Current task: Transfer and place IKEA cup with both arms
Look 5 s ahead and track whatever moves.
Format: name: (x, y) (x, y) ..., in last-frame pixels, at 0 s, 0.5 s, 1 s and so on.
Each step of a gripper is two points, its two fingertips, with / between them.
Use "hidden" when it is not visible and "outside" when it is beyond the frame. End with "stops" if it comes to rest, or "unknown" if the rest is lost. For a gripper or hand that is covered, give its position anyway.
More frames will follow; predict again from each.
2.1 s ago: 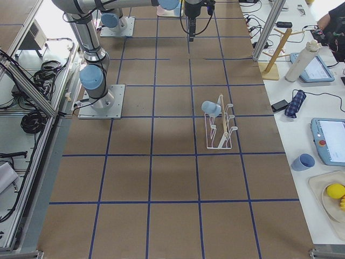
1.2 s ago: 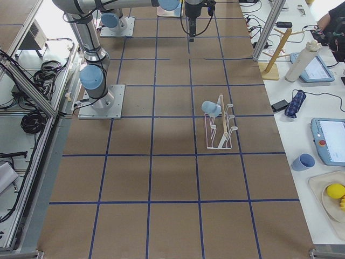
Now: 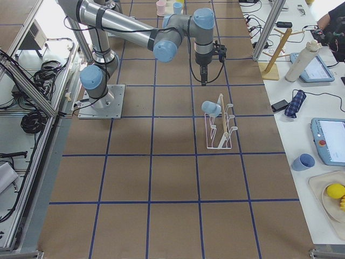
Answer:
light blue cup: (211, 108) (211, 108) (211, 108) (212, 108) (212, 108) (211, 106) (209, 100) (205, 86) (199, 67) (194, 49) (195, 27)
robot's right gripper: (204, 74)/(204, 86) (206, 90)/(208, 103) (208, 95)/(210, 109) (207, 100)/(209, 113) (207, 101)/(209, 113) (208, 102)/(209, 112) (207, 97)/(209, 106) (199, 84)/(200, 94) (192, 65)/(194, 75) (189, 41)/(190, 53) (192, 19)/(190, 31)

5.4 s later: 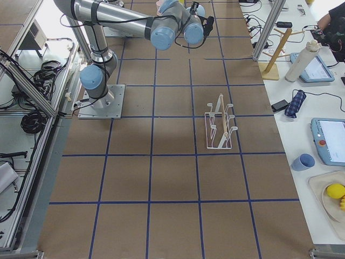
robot's left gripper: outside (189, 5)/outside (191, 12)/outside (184, 17)/(193, 5) (180, 18)/(188, 6) (177, 17)/(186, 4) (175, 16)/(183, 4) (175, 15)/(182, 3) (178, 11)/(180, 8) (178, 8)/(179, 8) (179, 7)/(180, 6)
robot's right gripper: (193, 7)/(189, 19) (184, 1)/(179, 12) outside/(174, 9) outside/(175, 8) outside/(176, 9) outside/(175, 9) outside/(175, 9) outside/(175, 8) outside/(174, 9) outside/(173, 10) outside/(175, 9)

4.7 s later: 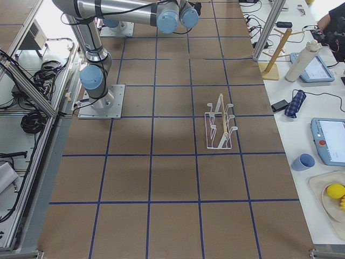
robot's left gripper: (178, 8)/(179, 7) (181, 6)/(181, 6) (184, 4)/(184, 3) (183, 9)/(183, 9) (181, 8)/(181, 7) outside outside outside outside outside outside
robot's right gripper: outside/(173, 10) outside/(176, 8) outside/(180, 17) (185, 18)/(179, 35) (186, 40)/(182, 53) (194, 48)/(190, 60) (200, 49)/(197, 61) (204, 45)/(201, 56) (201, 33)/(199, 44) (198, 32)/(196, 43) (198, 31)/(197, 42)

